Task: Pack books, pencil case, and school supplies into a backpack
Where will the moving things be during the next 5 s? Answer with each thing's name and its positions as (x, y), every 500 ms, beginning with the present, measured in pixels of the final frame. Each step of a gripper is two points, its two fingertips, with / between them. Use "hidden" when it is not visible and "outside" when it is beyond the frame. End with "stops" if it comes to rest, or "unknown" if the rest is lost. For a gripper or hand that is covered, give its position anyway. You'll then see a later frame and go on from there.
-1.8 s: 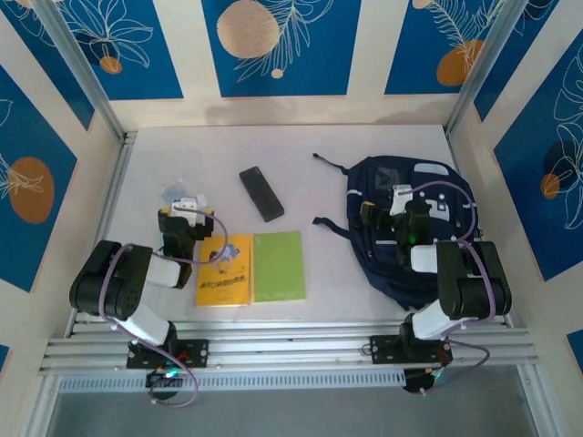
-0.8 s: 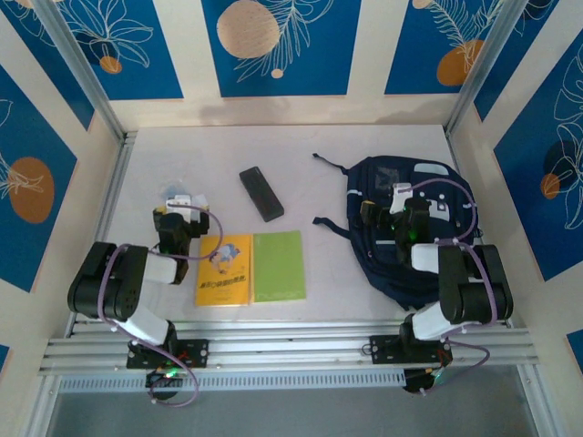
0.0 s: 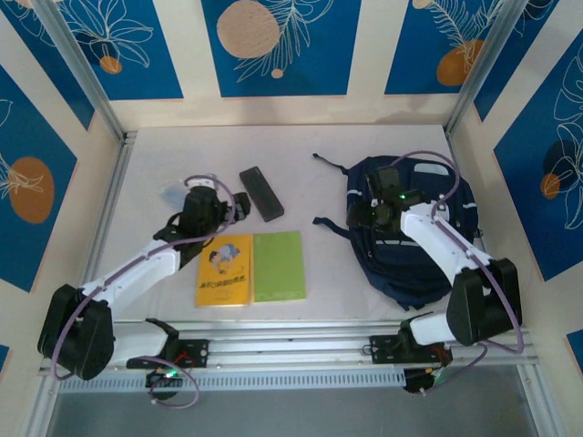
navy blue backpack: (412, 228) (403, 221) (367, 192) (360, 184) (355, 184) (349, 183) (362, 181) (361, 180) (353, 178) stops
robot's left gripper: (211, 203)/(240, 195) (252, 228)/(281, 226) (263, 229)/(291, 226) (284, 230)/(311, 229) (306, 231)/(333, 233) (308, 233)/(335, 236) (315, 219)/(342, 226) (307, 191)/(336, 201) (341, 227)/(359, 236) (347, 212)/(365, 219) (357, 211)/(357, 211)
robot's right gripper: (366, 214)/(396, 220) (375, 218)/(376, 218) (325, 148)/(342, 158) (401, 177)/(419, 194) (422, 197)/(433, 217) (404, 194)/(405, 194) (410, 192)/(411, 193) (397, 201)/(397, 202) (390, 203)/(390, 204) (390, 197)/(391, 197) (393, 199)/(394, 199)

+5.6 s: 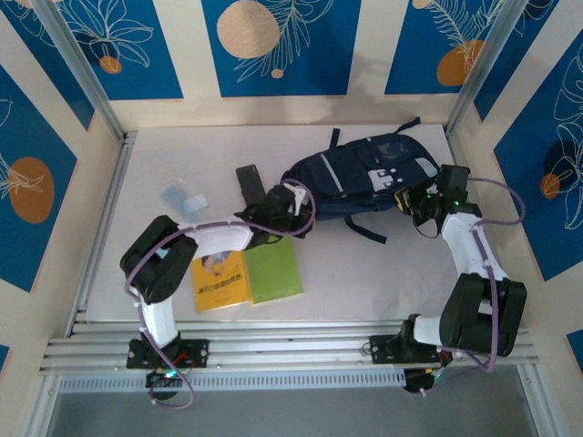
navy blue backpack: (361, 177) (351, 177) (350, 181) (351, 182) (356, 180) (350, 176) (340, 176) (336, 176) (334, 176) (341, 178) (348, 179)
robot's left gripper: (312, 219)/(312, 219) (325, 235)/(325, 235) (357, 224)/(358, 224) (346, 239)/(346, 239) (301, 220)/(301, 220) (308, 222)/(308, 222) (352, 213)/(352, 213) (351, 215)/(352, 215) (342, 225)/(343, 225) (292, 214)/(292, 214) (284, 195)/(284, 195)
robot's right gripper: (410, 197)/(410, 198) (403, 170)/(412, 187) (380, 200)/(392, 225) (370, 217)/(370, 218) (378, 211)/(379, 212) (393, 197)/(394, 198) (404, 172)/(419, 194) (388, 204)/(401, 231) (379, 212)/(379, 213) (385, 214)/(387, 217) (387, 214)/(388, 217)

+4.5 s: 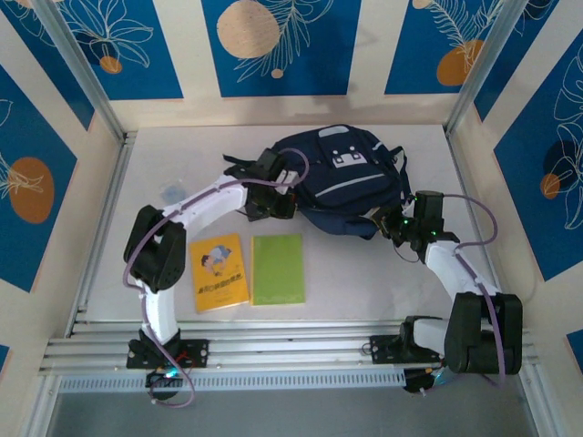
green notebook: (277, 269) (277, 269) (277, 269) (277, 269) (279, 269) (279, 268) (281, 263) (288, 256) (299, 250) (309, 243) (303, 216)
robot's left gripper: (291, 213)/(292, 213) (284, 194)/(284, 194) (265, 199)/(285, 200) (246, 248)/(261, 248) (255, 266)/(266, 265) (258, 265)/(268, 264) (257, 265)/(268, 264) (250, 255)/(273, 251) (273, 248)/(292, 239) (289, 238)/(295, 235) (288, 220)/(288, 220)
robot's right gripper: (385, 214)/(387, 217) (387, 214)/(388, 217) (368, 216)/(383, 231) (321, 250)/(333, 255) (306, 260)/(315, 263) (303, 260)/(310, 262) (301, 254)/(304, 254) (313, 235)/(313, 235) (331, 227)/(331, 227) (340, 233)/(340, 234) (337, 221)/(356, 235)

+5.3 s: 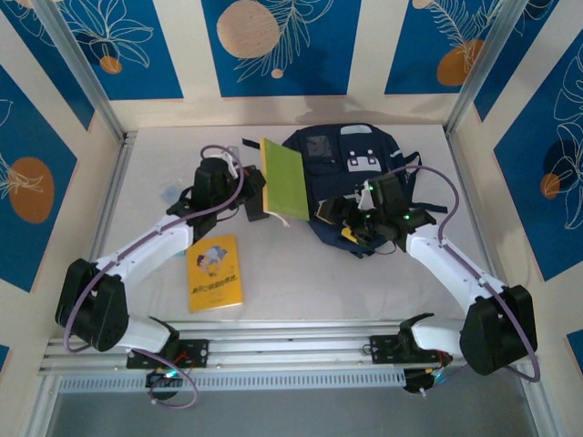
green notebook: (284, 180) (275, 181) (278, 178) (275, 179) (324, 167) (406, 163) (436, 174) (438, 176) (462, 185) (462, 187) (458, 188)
robot's left gripper: (265, 176)/(265, 176) (257, 177)/(258, 177) (259, 178)/(260, 178) (254, 185)/(254, 184) (264, 200)/(281, 191) (321, 195)/(343, 209) (337, 204)/(352, 224) (349, 216)/(349, 216) (353, 207)/(353, 207) (349, 184)/(357, 190) (336, 202)/(351, 216)
robot's right gripper: (329, 209)/(353, 225) (300, 209)/(316, 231) (280, 195)/(285, 221) (289, 185)/(289, 189) (337, 170)/(337, 171) (421, 181)/(422, 183) (448, 190)/(449, 192) (448, 191)/(448, 192) (472, 203)/(472, 205) (466, 209)/(466, 211) (462, 208)/(463, 209)

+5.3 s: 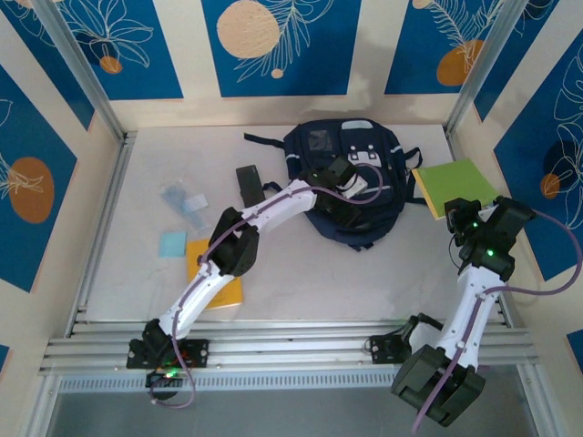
navy blue backpack: (347, 180) (345, 182) (344, 184) (344, 187) (343, 186) (341, 187) (339, 188) (339, 188) (331, 188) stops
green notebook: (455, 188) (455, 188) (457, 188) (464, 188) (393, 196) (354, 185) (344, 178) (344, 182) hidden hidden hidden
robot's left gripper: (334, 199)/(352, 216) (343, 210)/(343, 210) (344, 212)/(344, 212) (344, 181)/(344, 181) (347, 176)/(347, 176) (348, 174)/(348, 174) (346, 175)/(346, 175) (343, 179)/(343, 179) (308, 203)/(327, 206) (220, 253)/(248, 251) (177, 279)/(210, 269)
robot's right gripper: (463, 206)/(463, 208) (462, 206)/(462, 207) (470, 202)/(470, 204) (470, 207)/(470, 209) (400, 202)/(401, 203) (364, 191)/(364, 193) (354, 180)/(356, 185) (371, 194)/(385, 212) (356, 216)/(374, 228) (310, 233)/(330, 239) (272, 242)/(293, 243)

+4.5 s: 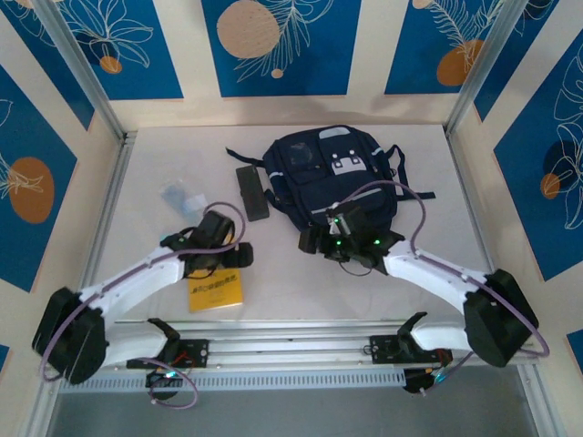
yellow illustrated book: (214, 273) (214, 273) (234, 263) (237, 259) (236, 258) (236, 258) (236, 257) (236, 257) (240, 249) (249, 231) (252, 224)
robot's left gripper: (219, 254)/(247, 251) (177, 279)/(210, 270) (210, 277)/(226, 270) (216, 275)/(231, 267) (216, 275)/(231, 267) (216, 275)/(231, 267) (216, 275)/(231, 267) (216, 274)/(231, 267) (211, 266)/(234, 254) (225, 245)/(243, 231) (238, 233)/(241, 231)
robot's right gripper: (310, 234)/(330, 240) (272, 242)/(293, 243) (256, 252)/(274, 251) (257, 252)/(269, 251) (250, 245)/(260, 244) (241, 247)/(253, 246) (237, 249)/(254, 248) (245, 242)/(252, 242) (254, 233)/(254, 233) (269, 212)/(270, 212) (273, 213)/(274, 213)

